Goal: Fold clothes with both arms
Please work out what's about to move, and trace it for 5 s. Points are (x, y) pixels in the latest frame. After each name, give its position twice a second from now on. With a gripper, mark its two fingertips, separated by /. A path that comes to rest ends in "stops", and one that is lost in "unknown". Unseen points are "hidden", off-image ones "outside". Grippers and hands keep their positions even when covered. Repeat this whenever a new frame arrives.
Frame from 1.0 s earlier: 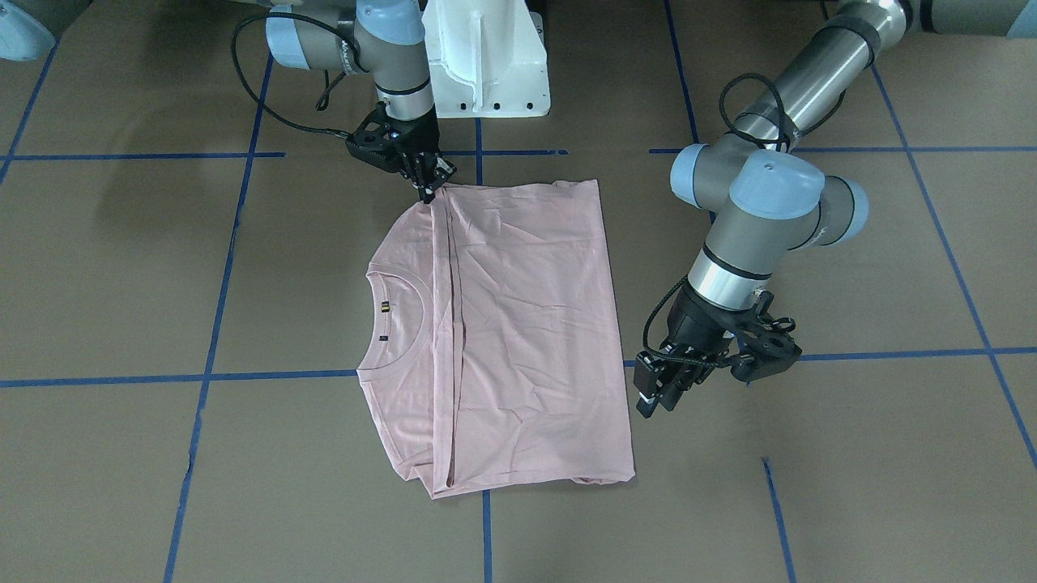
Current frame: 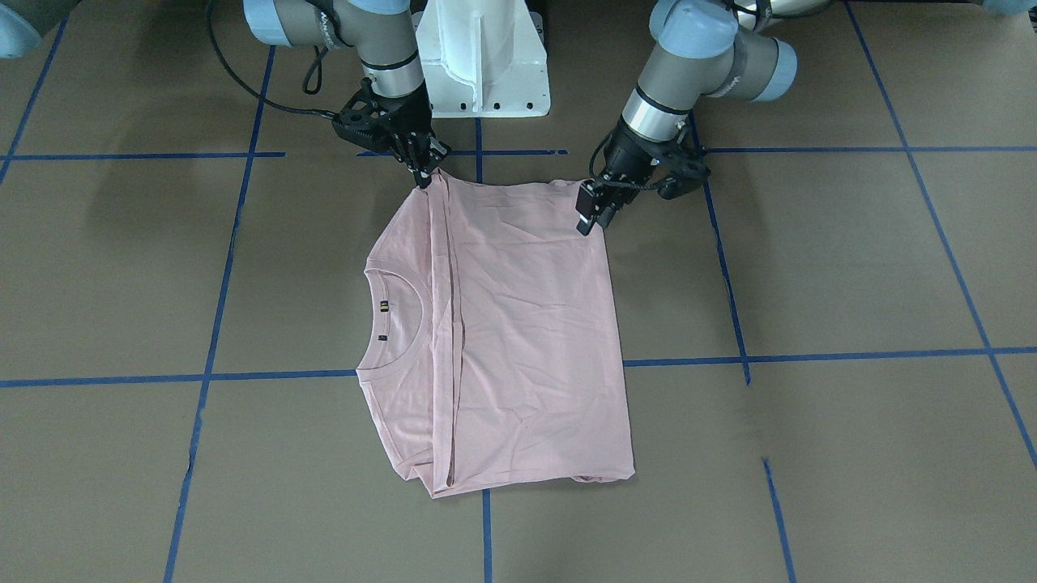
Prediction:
pink T-shirt: (499, 337) (499, 337) (499, 337) (499, 336) (498, 335) (497, 333) (485, 319) (473, 305) (462, 292) (460, 300) (458, 309)
robot's left gripper: (600, 231)/(582, 238) (591, 185)/(572, 194) (593, 182)/(573, 192) (594, 182)/(574, 193) (593, 186)/(582, 192) (581, 179)/(580, 179) (567, 118)/(566, 118) (556, 114)/(555, 114) (561, 193)/(561, 193) (583, 265)/(583, 265) (595, 329)/(593, 330)
robot's right gripper: (425, 186)/(425, 186) (424, 185)/(423, 185) (423, 185)/(423, 185) (423, 185)/(423, 185) (423, 185)/(423, 185) (421, 183)/(421, 183) (397, 120)/(397, 120) (376, 128)/(375, 128) (375, 222)/(374, 222) (388, 303)/(388, 302) (387, 348)/(387, 347)

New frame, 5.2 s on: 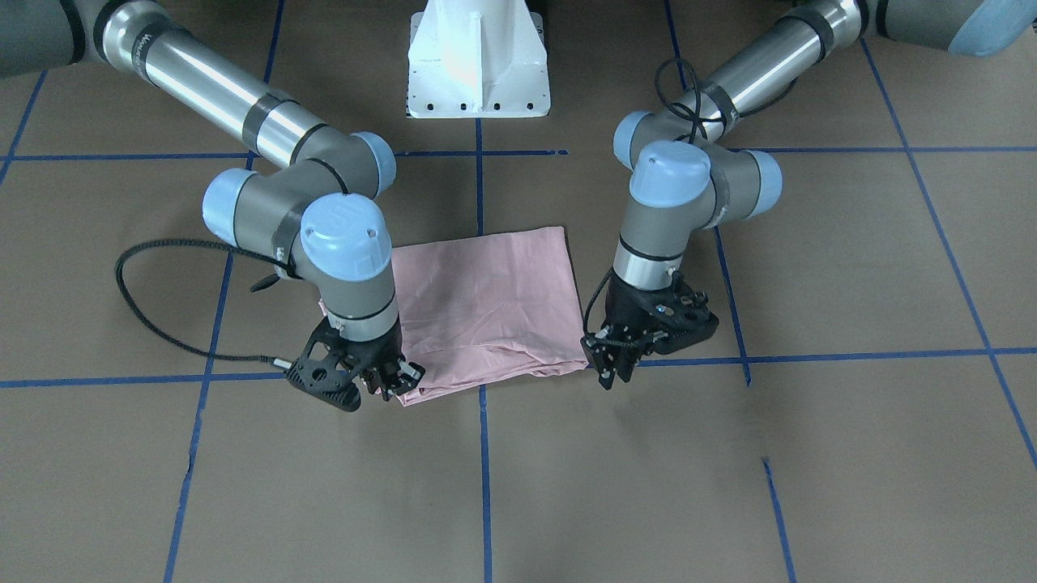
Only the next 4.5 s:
robot's left gripper: (618, 379)/(603, 384) (665, 416)/(617, 431) (690, 373)/(633, 374) (840, 333)/(777, 318) (1016, 290)/(948, 271) outside outside stops
robot's right gripper: (385, 390)/(380, 388) (373, 450)/(319, 431) (234, 453)/(167, 442) (16, 427)/outside outside outside outside stops

